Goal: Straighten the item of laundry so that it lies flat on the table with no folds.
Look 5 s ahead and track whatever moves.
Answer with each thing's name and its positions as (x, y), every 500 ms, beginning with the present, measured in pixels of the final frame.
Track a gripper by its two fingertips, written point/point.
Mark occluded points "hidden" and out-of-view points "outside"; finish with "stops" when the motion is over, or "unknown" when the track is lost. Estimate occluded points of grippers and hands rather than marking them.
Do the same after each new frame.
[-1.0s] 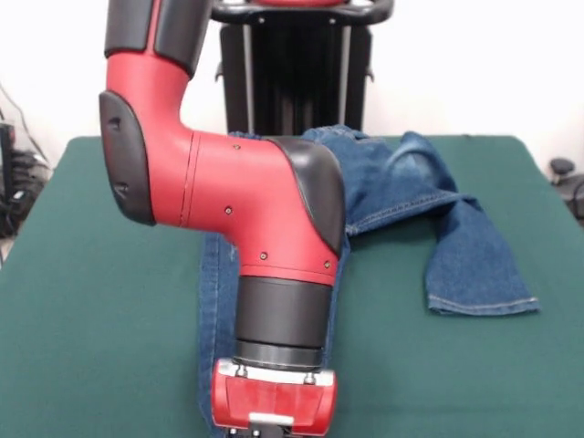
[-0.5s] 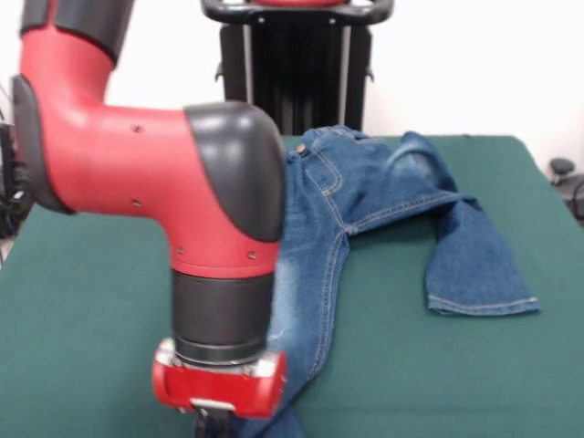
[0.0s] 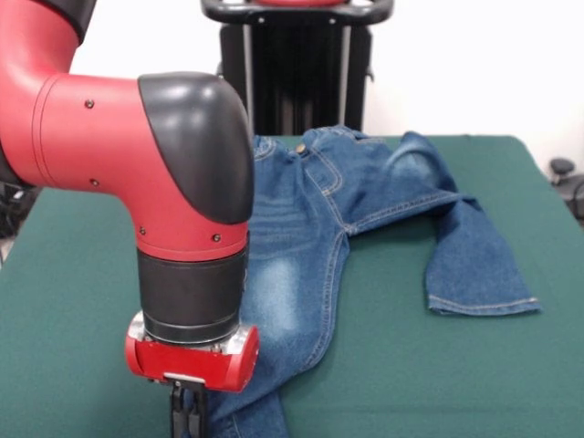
gripper: outside outside outside outside (354, 405)/(302, 399) (426, 364)/(371, 359) (412, 359)/(361, 353) (401, 361)/(355, 355) (424, 333)/(381, 328) (456, 314)/(412, 308) (453, 315)/(410, 309)

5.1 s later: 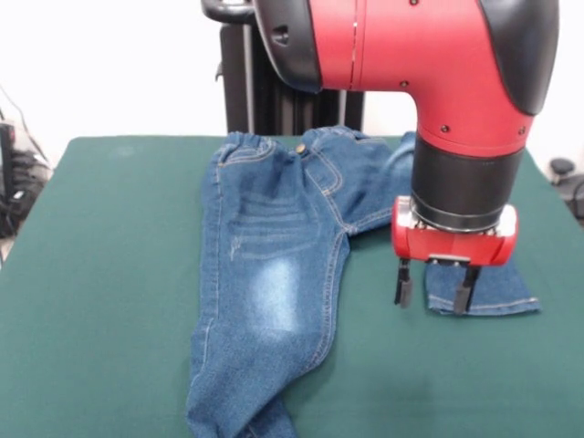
gripper: (453, 315)/(410, 309) (463, 304)/(421, 298) (476, 299)/(437, 294) (460, 336)/(423, 330) (460, 336)/(423, 331) (459, 329)/(422, 323) (463, 297)/(425, 291) (499, 264)/(459, 259) (504, 258)/(464, 252) (494, 266)/(456, 261) (476, 304)/(441, 298)

